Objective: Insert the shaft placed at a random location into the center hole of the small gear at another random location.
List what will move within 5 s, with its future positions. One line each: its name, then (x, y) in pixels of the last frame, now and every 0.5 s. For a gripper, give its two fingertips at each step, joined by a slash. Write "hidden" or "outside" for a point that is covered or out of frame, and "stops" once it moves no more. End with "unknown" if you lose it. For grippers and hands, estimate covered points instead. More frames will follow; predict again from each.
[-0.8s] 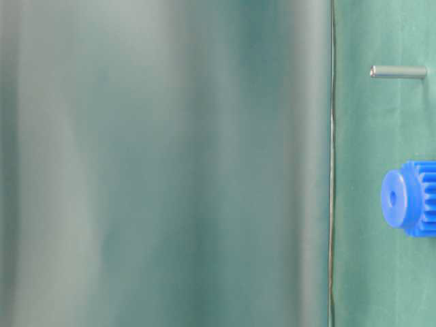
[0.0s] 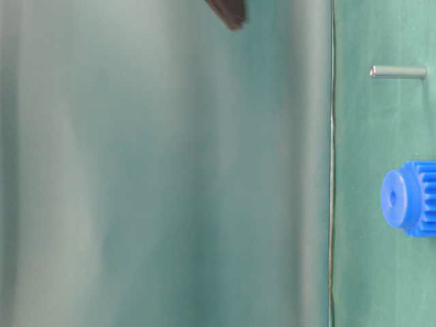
silver metal shaft: (399, 72) (399, 72) (399, 72) (394, 72) (372, 78) (349, 106) (325, 134) (322, 169) (332, 198) (350, 197) (372, 198)
black robot gripper: (235, 28)/(241, 22) (337, 68)/(321, 65) (371, 79)/(357, 78) (376, 81)/(369, 80) (353, 87)/(348, 85) (329, 115)/(324, 113) (304, 144)/(301, 140) (300, 178)/(297, 174) (310, 208)/(307, 203) (329, 208)/(325, 203) (351, 210)/(345, 205)

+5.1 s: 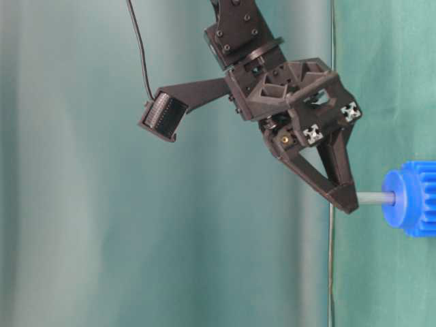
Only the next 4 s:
silver metal shaft: (375, 198) (393, 198) hidden hidden (411, 198) stops
black robot gripper: (353, 210)/(347, 205) (373, 210)/(366, 205) (383, 211)/(369, 204) (394, 211)/(372, 203) (360, 216)/(340, 204) (315, 212)/(308, 205) (275, 159)/(265, 154) (243, 77)/(251, 69) (234, 57)/(244, 46)

